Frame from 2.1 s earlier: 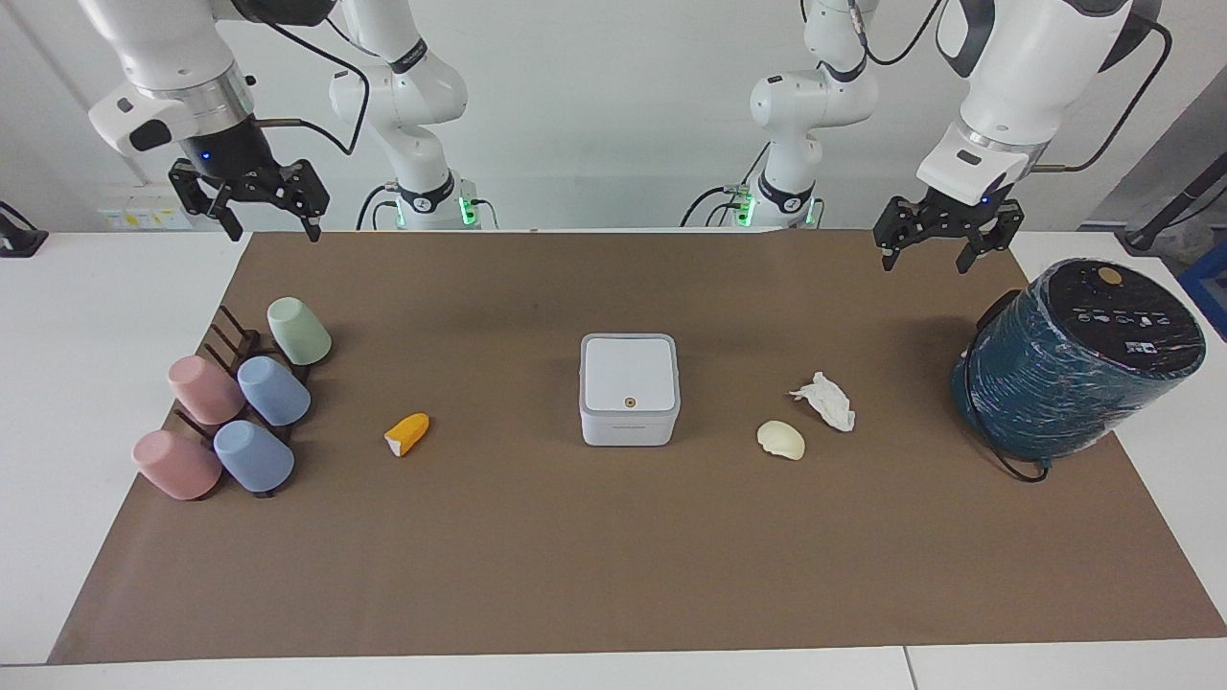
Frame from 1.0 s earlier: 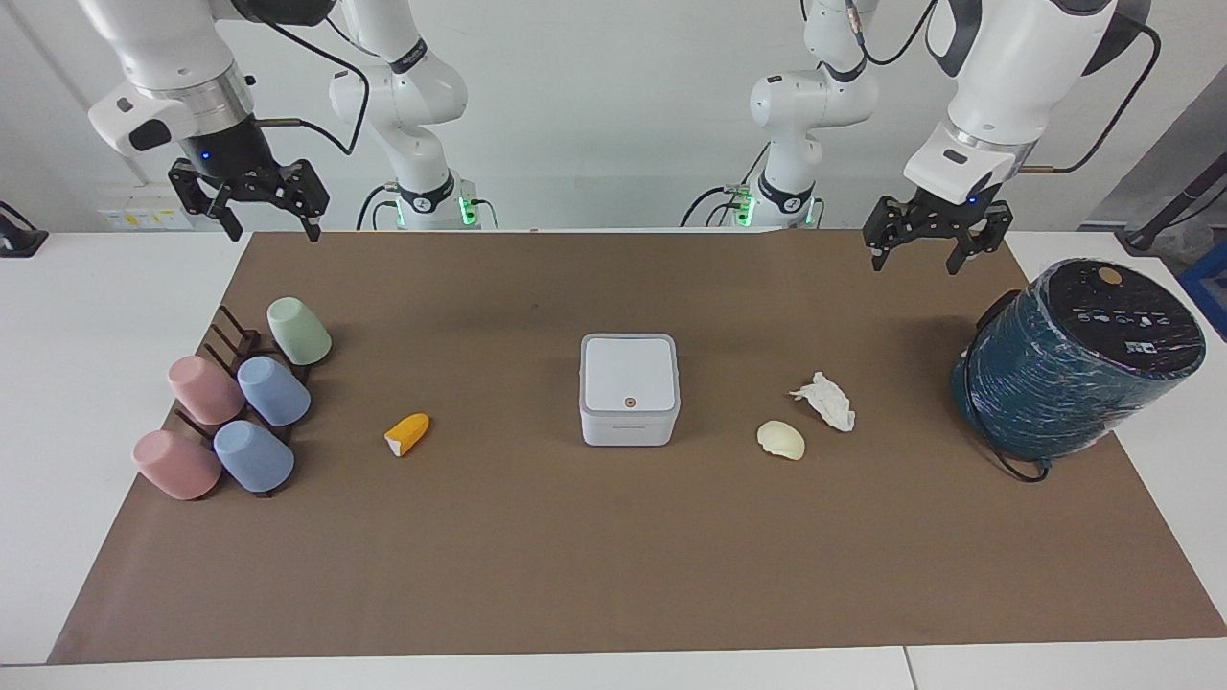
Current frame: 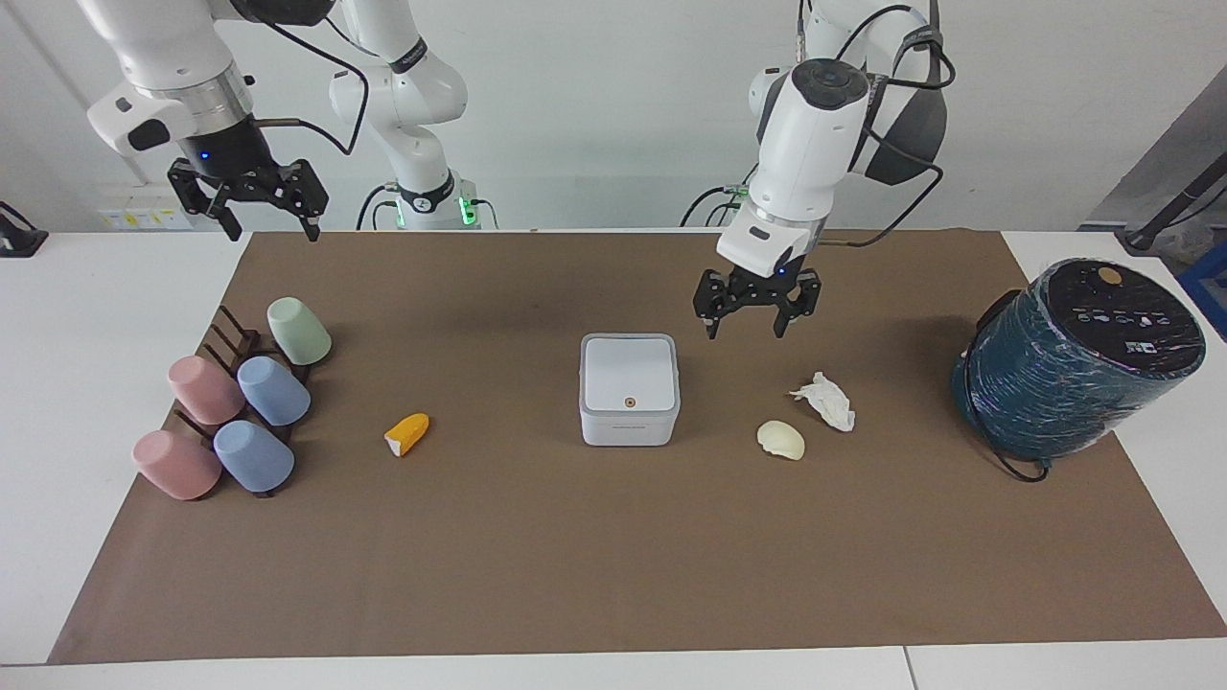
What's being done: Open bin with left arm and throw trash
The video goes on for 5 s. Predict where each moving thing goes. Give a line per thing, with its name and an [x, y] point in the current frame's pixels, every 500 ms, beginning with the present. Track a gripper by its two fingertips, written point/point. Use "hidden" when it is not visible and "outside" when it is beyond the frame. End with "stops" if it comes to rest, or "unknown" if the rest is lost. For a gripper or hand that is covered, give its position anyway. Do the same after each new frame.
robot's left gripper: [680, 357]/[720, 355] [673, 371]/[674, 371] [638, 393]/[638, 393] [628, 400]/[629, 400] [627, 407]/[628, 407] [627, 410]/[628, 410] [627, 411]/[628, 411] [634, 404]/[634, 403] [644, 383]/[645, 383] [668, 324]/[669, 324] [758, 290]/[759, 290]
robot's right gripper: [239, 236]/[311, 237] [237, 236]/[310, 237] [237, 236]/[310, 237] [237, 236]/[310, 237] [237, 236]/[310, 237] [237, 236]/[310, 237] [238, 237]/[311, 238] [239, 237]/[311, 238] [239, 237]/[311, 238] [267, 256]/[335, 266] [326, 326]/[385, 342]

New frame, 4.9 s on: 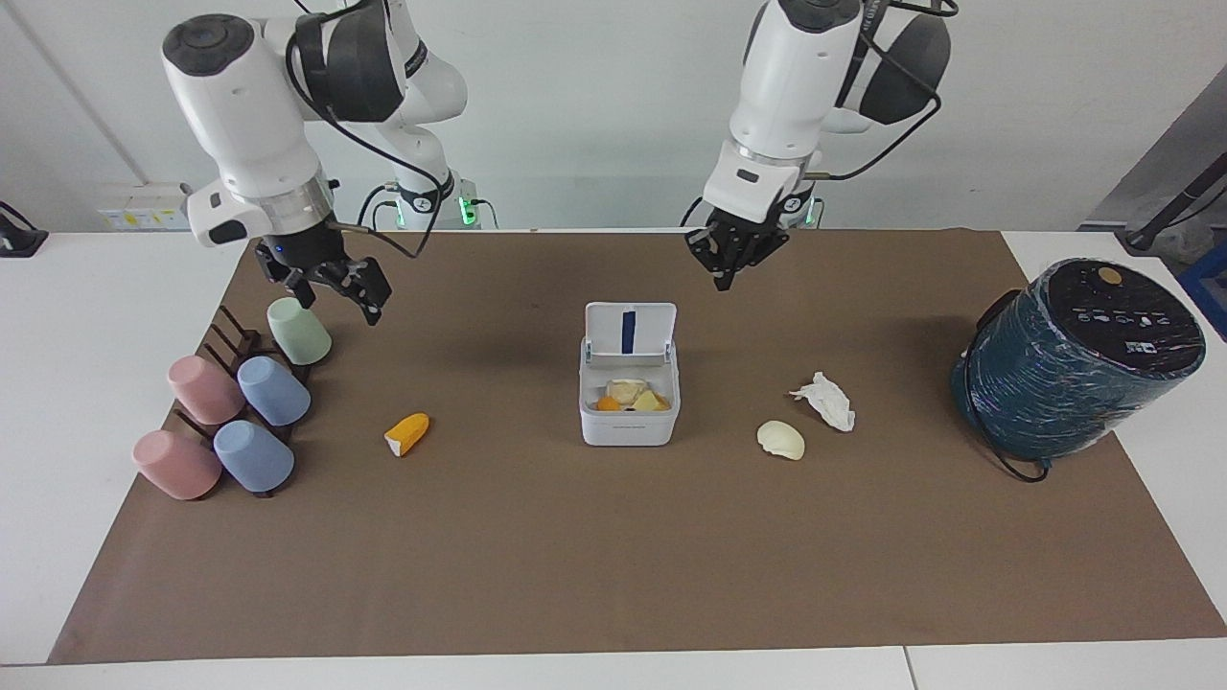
orange peel piece: [406, 433] [406, 433] [406, 433] [405, 435] [405, 434] [408, 429] [523, 375] [557, 364] [629, 374] [630, 390] [627, 393]
robot's left gripper: [720, 286]/[721, 286] [887, 293]/[888, 293] [924, 286]/[948, 285] [898, 287]/[961, 284] [894, 287]/[957, 284] [891, 296]/[953, 294] stops
robot's right gripper: [309, 301]/[371, 316] [353, 388]/[409, 406] [375, 418]/[423, 436] [379, 423]/[424, 441] [396, 432]/[414, 439] [428, 406]/[449, 411] [520, 370]/[541, 373] [601, 360]/[620, 363] [624, 367]/[641, 372] [613, 364]/[646, 373] [576, 375]/[627, 383]

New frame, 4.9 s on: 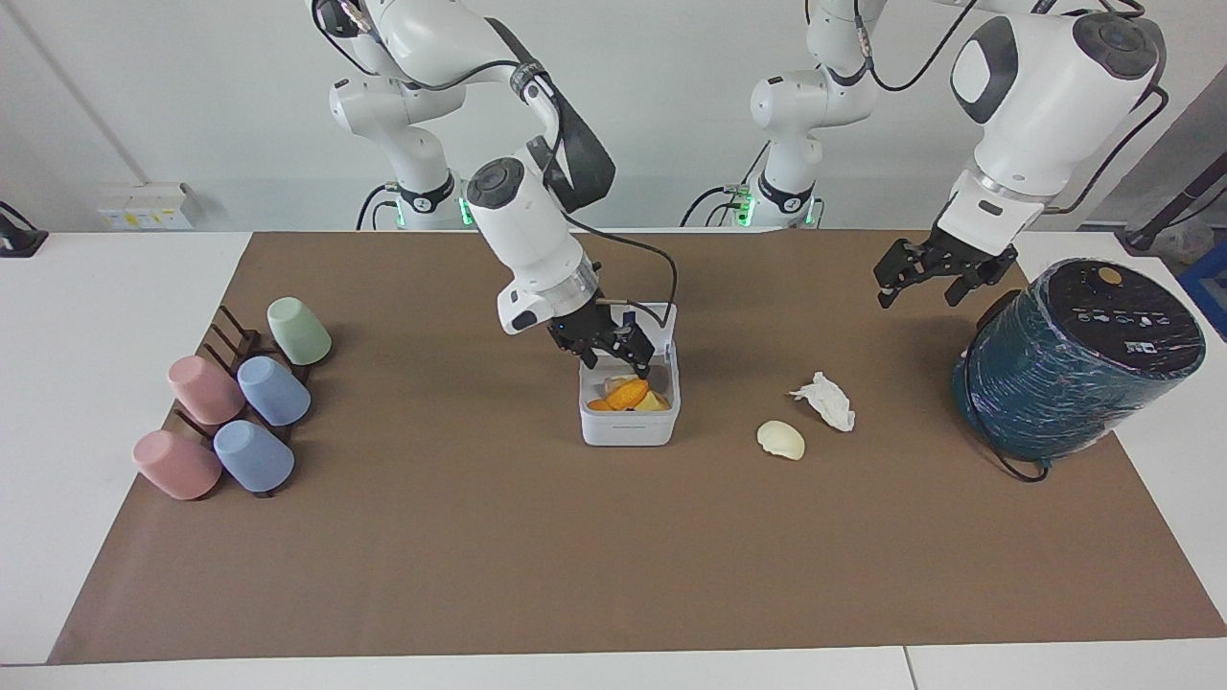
cream-coloured peel piece: [780, 439] [780, 439] [780, 439] [780, 439] [780, 439] [780, 439] [780, 439] [784, 443] [779, 443] [784, 439] [758, 423]
robot's left gripper: [887, 303]/[949, 301] [874, 306]/[936, 305] [874, 302]/[936, 301] [877, 285]/[940, 285] [835, 341]/[898, 343] [785, 421]/[840, 419] [767, 437]/[814, 434] [765, 445]/[806, 443] [773, 448]/[791, 447] [786, 441]/[795, 440] [719, 406]/[727, 405]
robot's right gripper: [587, 370]/[636, 379] [480, 397]/[540, 401] [376, 342]/[441, 348] [275, 283]/[344, 289] [235, 242]/[306, 248] [249, 244]/[320, 248] [252, 244]/[322, 249] [252, 243]/[323, 248] [250, 238]/[321, 243] stops

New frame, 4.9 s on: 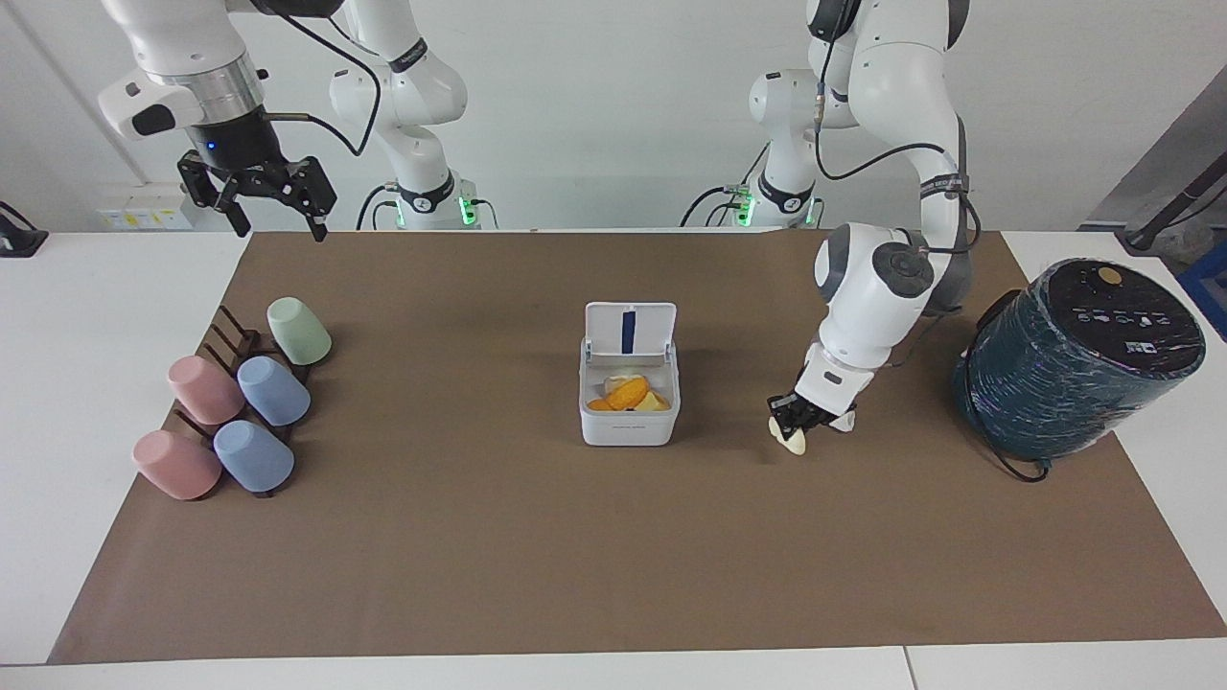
cream-coloured peel piece: [788, 435] [673, 387] [641, 378] [604, 391] [601, 388] stops
crumpled white tissue: [826, 402] [826, 402] [826, 402] [826, 402] [826, 402] [826, 402] [826, 402] [828, 404] [828, 408] [845, 410] [761, 395]
robot's left gripper: [746, 415]/[754, 414] [660, 384]/[668, 383] [634, 378]/[644, 376] [614, 376]/[662, 366] [669, 389]/[717, 374] [787, 413]/[835, 400] [799, 399]/[848, 386] [793, 401]/[839, 389] [813, 403]/[831, 398] [834, 401]/[836, 400] [755, 386]/[758, 385]

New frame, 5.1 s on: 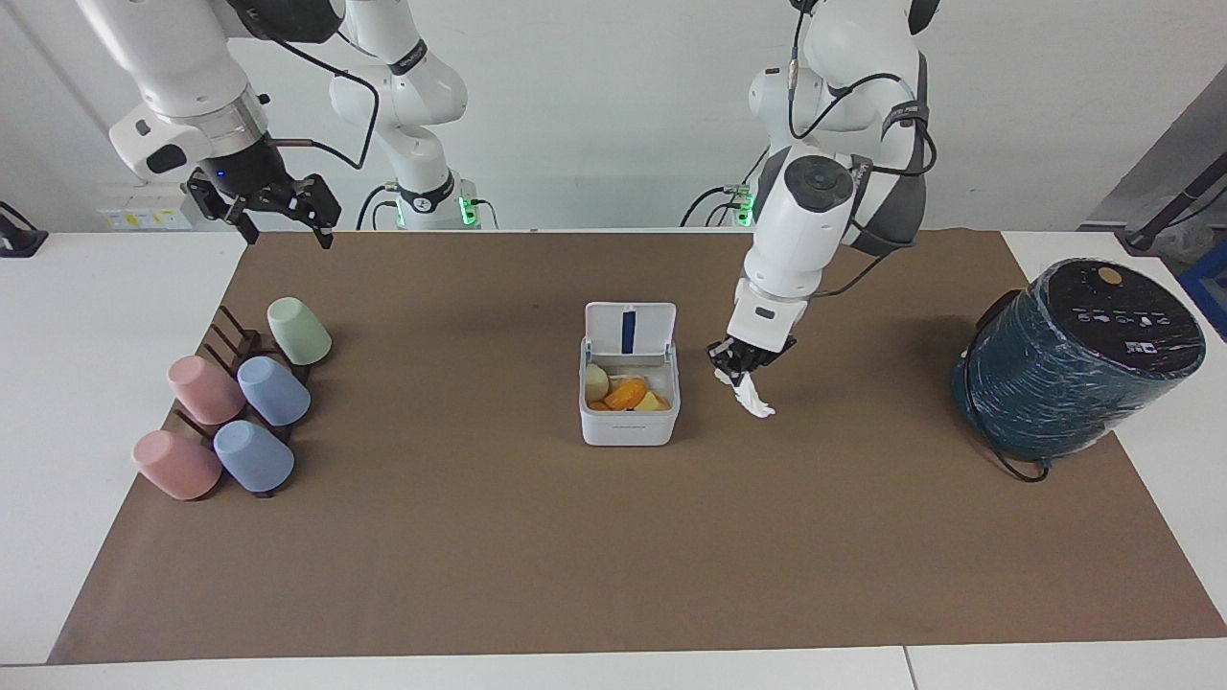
crumpled white tissue: [746, 393] [669, 380] [648, 370] [633, 381] stops
robot's left gripper: [737, 384]/[740, 383] [657, 370]/[659, 370] [624, 364]/[632, 361] [614, 368]/[651, 356] [651, 361]/[681, 349] [801, 350]/[832, 338] [886, 303]/[928, 293] [873, 243]/[940, 233] [870, 261]/[935, 253] [884, 268]/[951, 263] [883, 270]/[951, 266]

